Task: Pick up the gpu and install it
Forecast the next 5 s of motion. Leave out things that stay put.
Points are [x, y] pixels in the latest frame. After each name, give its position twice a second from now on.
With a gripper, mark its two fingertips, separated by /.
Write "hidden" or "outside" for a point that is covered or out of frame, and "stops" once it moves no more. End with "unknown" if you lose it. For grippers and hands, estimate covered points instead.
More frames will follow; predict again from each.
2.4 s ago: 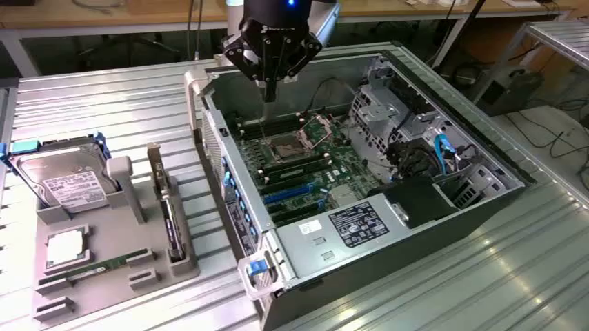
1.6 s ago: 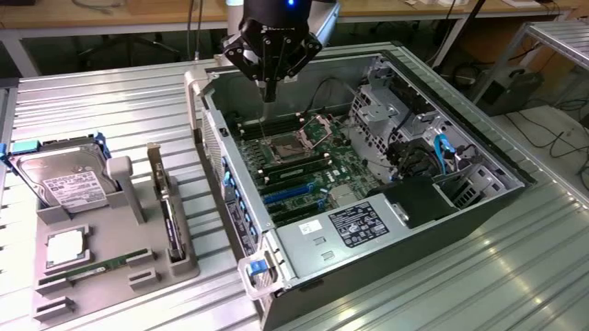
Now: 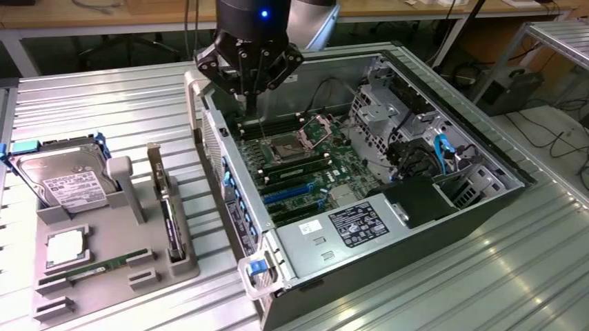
gripper: [249, 112]/[249, 112] [239, 120]/[239, 120] [227, 128]/[226, 128] [215, 136]/[214, 136] [200, 145]/[200, 145] [182, 156]/[182, 156] [170, 165]/[170, 165] [164, 171]/[164, 171] stops

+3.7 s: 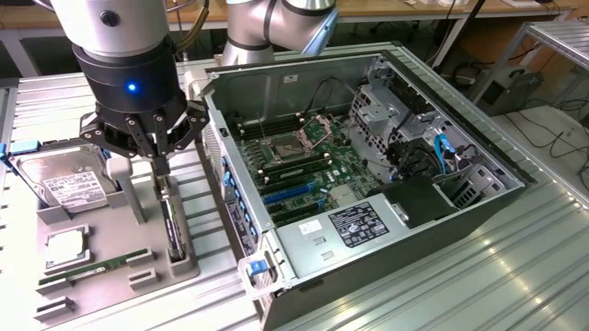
gripper: [164, 171]/[164, 171] [164, 171]/[164, 171] [164, 171]/[164, 171] [171, 170]/[157, 172] [175, 169]/[153, 173] [176, 176]/[155, 180] [173, 197]/[154, 201] [174, 200]/[155, 205] [175, 204]/[157, 209] [176, 208]/[158, 212] [177, 210]/[159, 215]

